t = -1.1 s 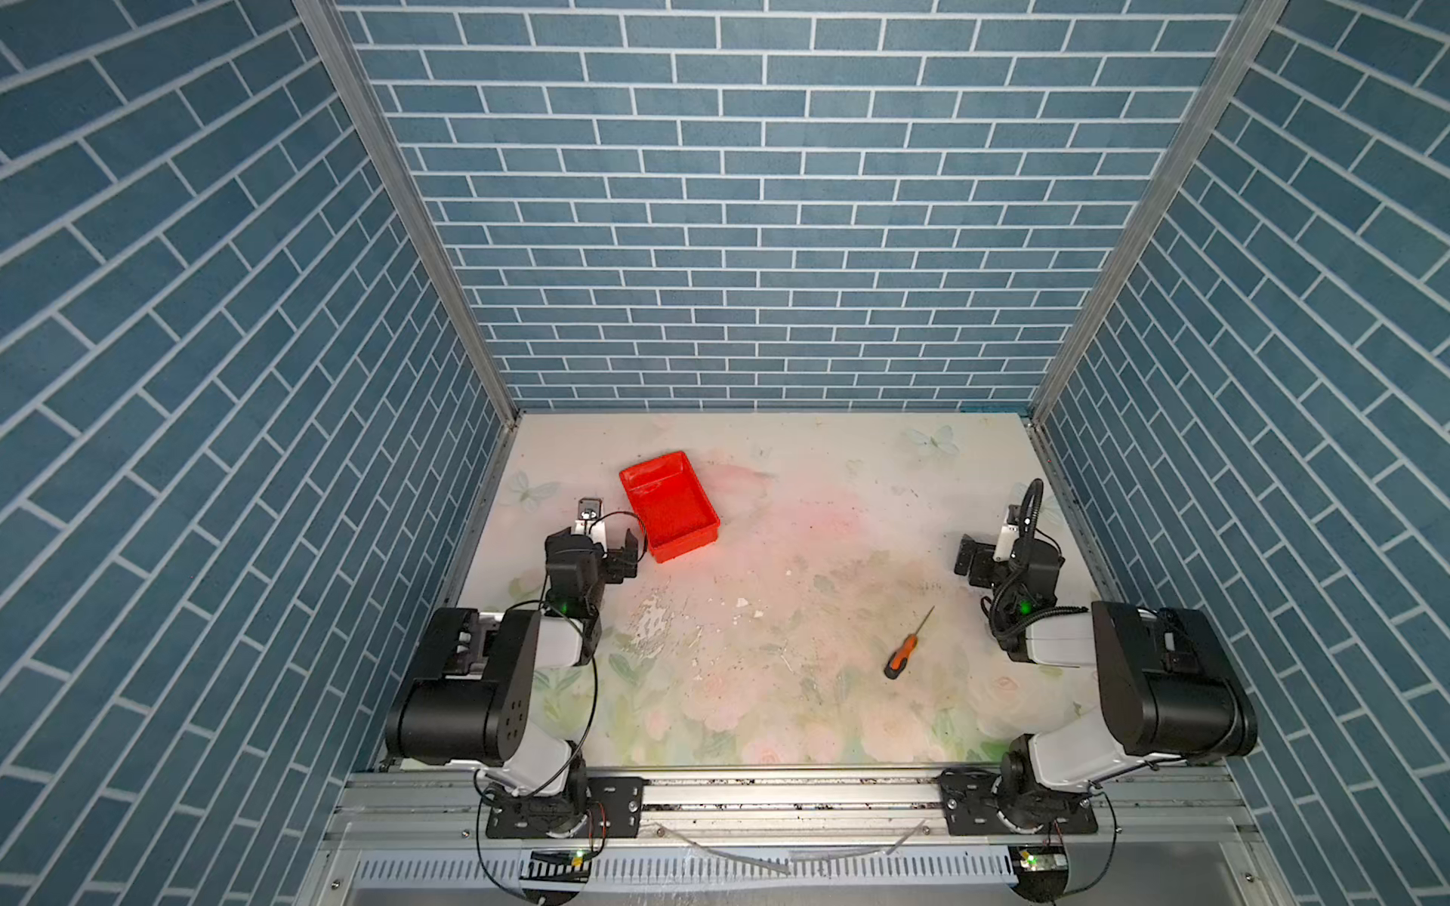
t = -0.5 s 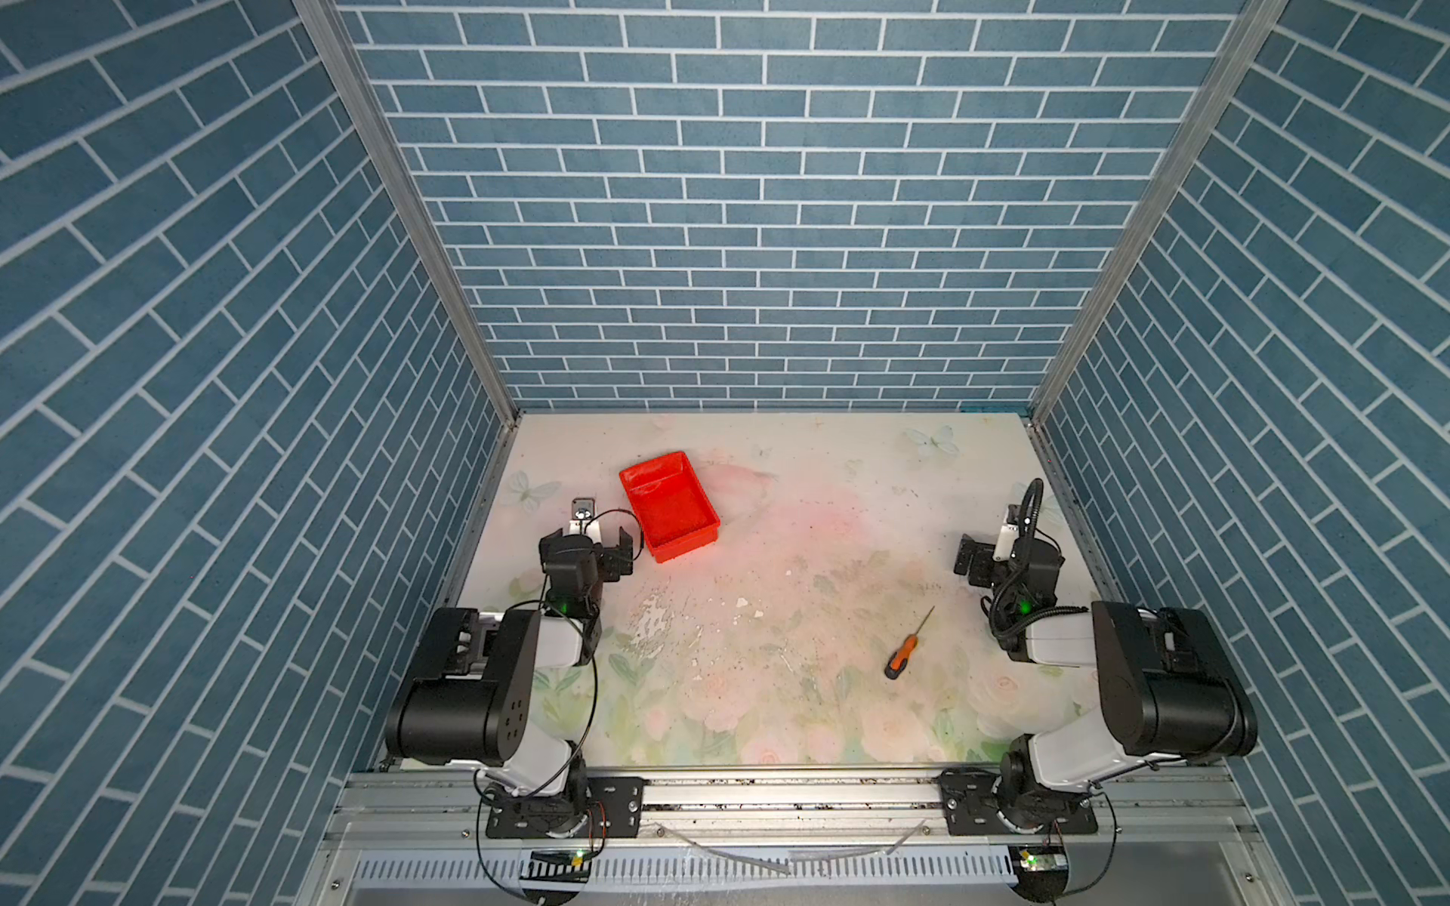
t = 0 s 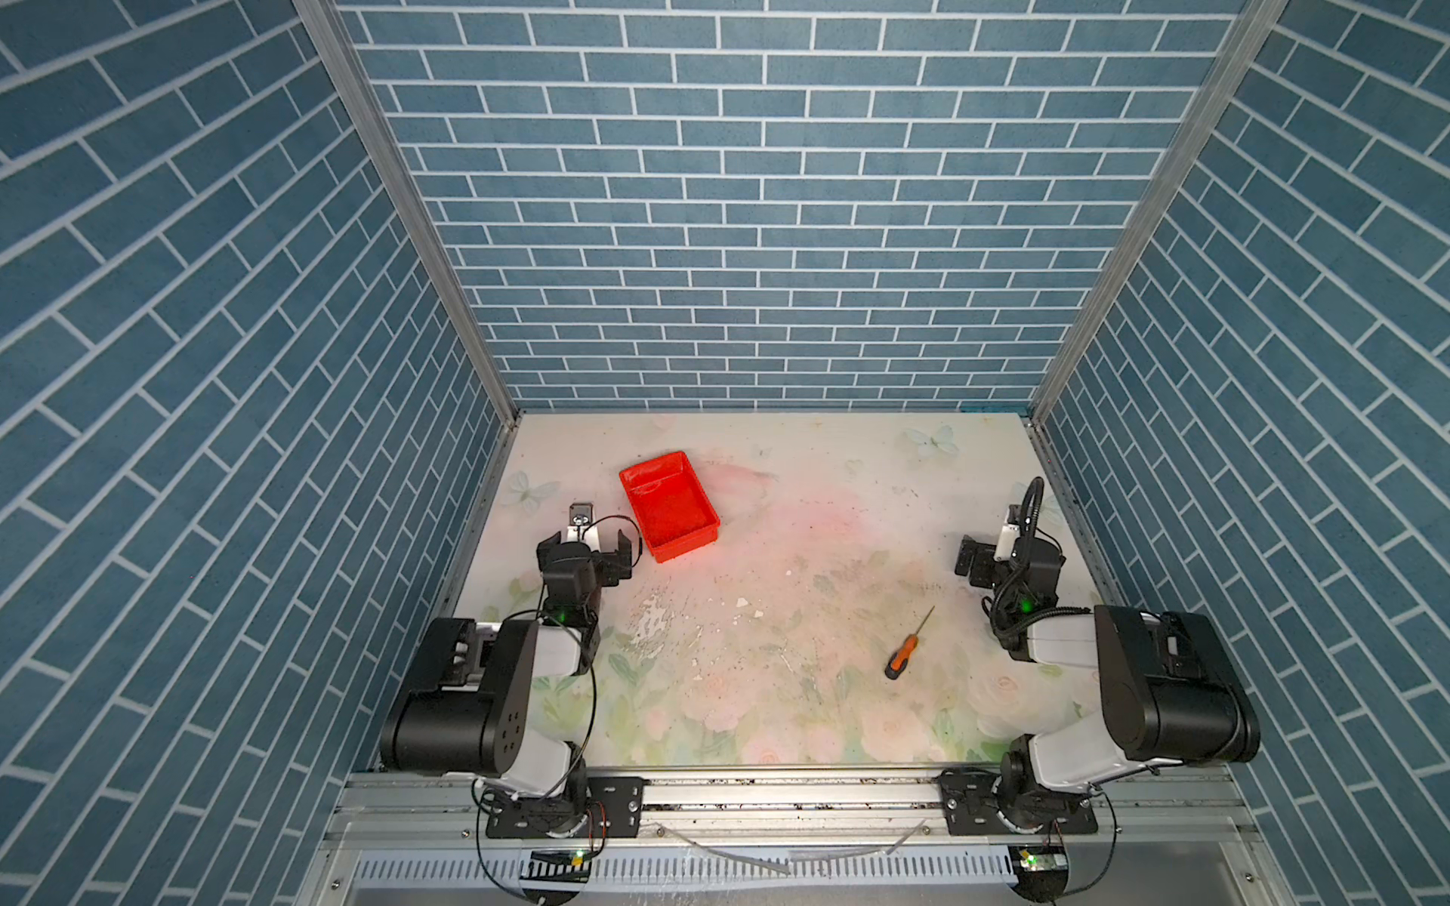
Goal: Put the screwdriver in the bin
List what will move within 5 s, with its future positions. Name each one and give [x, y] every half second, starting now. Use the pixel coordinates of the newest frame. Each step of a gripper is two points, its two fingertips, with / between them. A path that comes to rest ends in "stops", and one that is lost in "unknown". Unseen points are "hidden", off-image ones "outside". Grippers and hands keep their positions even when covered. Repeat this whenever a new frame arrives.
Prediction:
orange and black screwdriver: [909, 646] [909, 646] [909, 646] [909, 646] [909, 646] [909, 646] [911, 648] [911, 642] [910, 610] [891, 563] [861, 541]
left gripper: [557, 535]/[623, 535] [572, 516]/[642, 521] [671, 524]/[730, 558] [755, 568]/[796, 627] [771, 587]/[805, 652] [768, 591]/[802, 657] [768, 591]/[802, 657] [768, 589]/[801, 654] [782, 580]/[814, 636] [817, 568]/[851, 605] [842, 554]/[872, 569]
right gripper: [963, 537]/[1026, 541] [980, 516]/[1047, 524] [964, 537]/[1026, 546] [928, 585]/[976, 598] [910, 612]/[947, 634] [905, 621]/[936, 642] [911, 630]/[927, 639] [910, 624]/[926, 632] [906, 589]/[920, 595] [888, 539]/[895, 550] [859, 518]/[864, 527]

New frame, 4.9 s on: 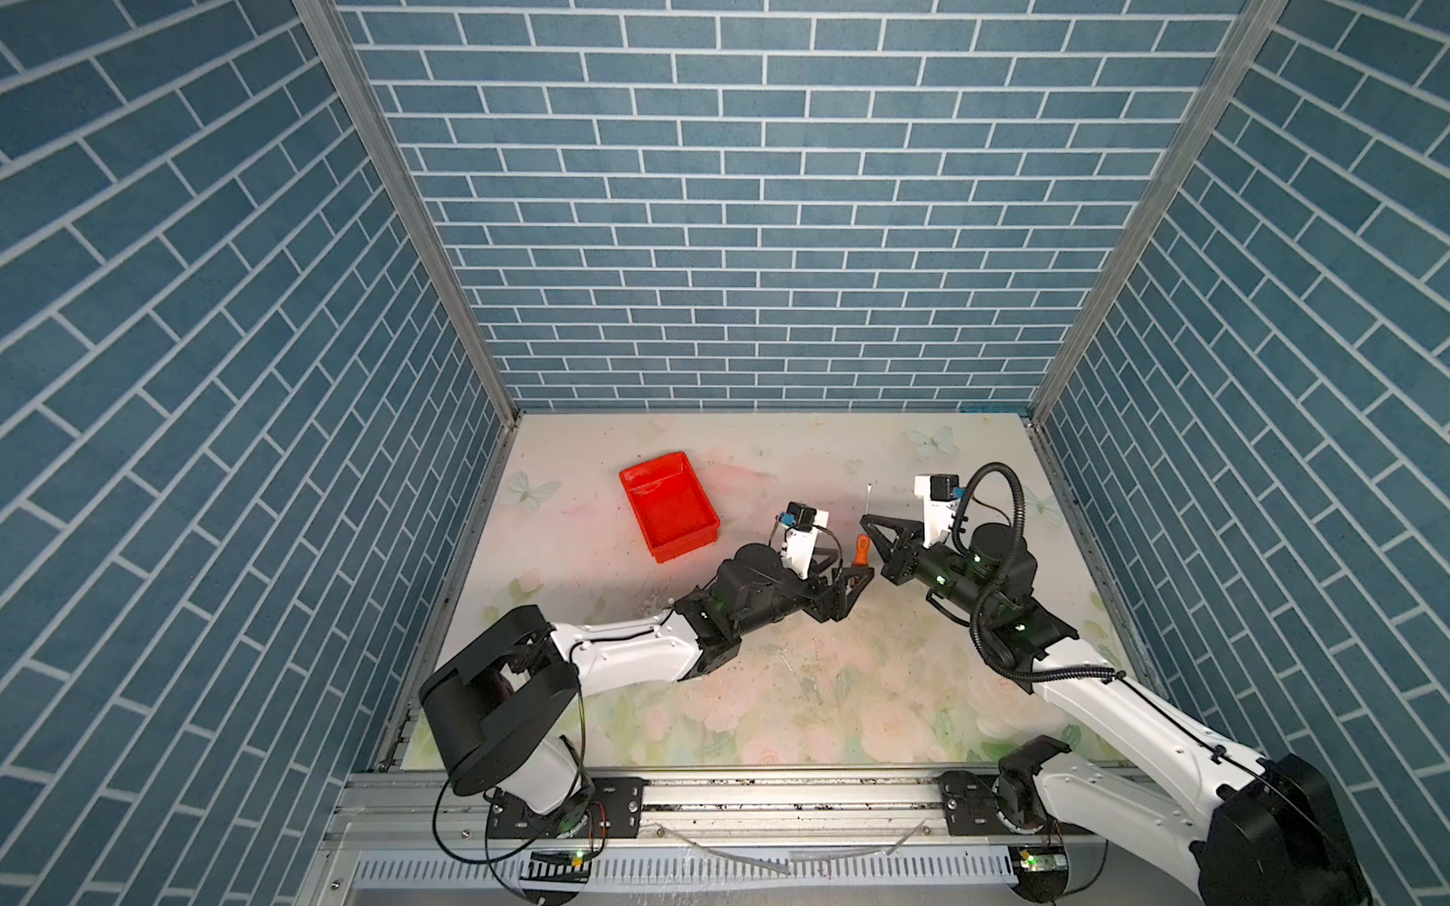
orange and black screwdriver: [863, 541] [852, 539] [850, 539] [785, 515] [716, 492] hidden [675, 516] stops
left gripper: [841, 555]/[874, 571] [847, 553]/[863, 559] [845, 553]/[863, 559] [779, 528]/[797, 531] [709, 505]/[727, 507] [680, 505]/[696, 507] [668, 525]/[684, 528] [661, 517]/[694, 517] [634, 516]/[685, 513] [576, 544]/[643, 543] [553, 546]/[623, 546]
right gripper: [861, 519]/[866, 528] [852, 516]/[856, 525] [850, 519]/[850, 528] [853, 522]/[827, 543] [820, 523]/[788, 562] [795, 514]/[761, 555] [795, 514]/[759, 555] [800, 507]/[762, 549] [834, 501]/[816, 532] [902, 512]/[942, 521] [951, 527]/[1014, 529]

